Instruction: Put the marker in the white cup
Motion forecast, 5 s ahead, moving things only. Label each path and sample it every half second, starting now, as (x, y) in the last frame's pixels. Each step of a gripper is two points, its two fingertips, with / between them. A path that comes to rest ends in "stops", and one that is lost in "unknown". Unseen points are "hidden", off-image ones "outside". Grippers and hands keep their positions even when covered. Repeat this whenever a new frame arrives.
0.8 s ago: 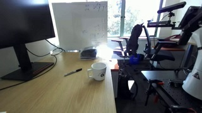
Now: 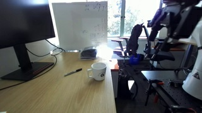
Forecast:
black and grey marker: (73, 72) (73, 72) (73, 72) (73, 72) (73, 72) (73, 72) (73, 72) (73, 72) (73, 72) (73, 68) (74, 62)
gripper: (151, 41)/(165, 51) (112, 42)/(114, 49) (96, 42)/(96, 50) (94, 45)/(97, 52) (79, 52)/(84, 58) (75, 62)/(80, 66) (70, 69)/(75, 73) (72, 72)/(74, 73) (72, 73)/(73, 73) (70, 68)/(72, 68) (73, 63)/(74, 63)

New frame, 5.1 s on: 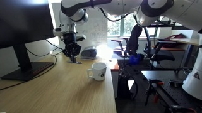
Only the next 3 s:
black and grey marker: (74, 62) (86, 58) (96, 53) (94, 58) (96, 61) (98, 69) (99, 71)
gripper: (73, 63)/(74, 63) (85, 59)/(87, 58) (96, 55)/(98, 54) (93, 60)/(95, 59) (95, 62)/(97, 61) (93, 62)/(101, 58) (85, 56)/(98, 50)

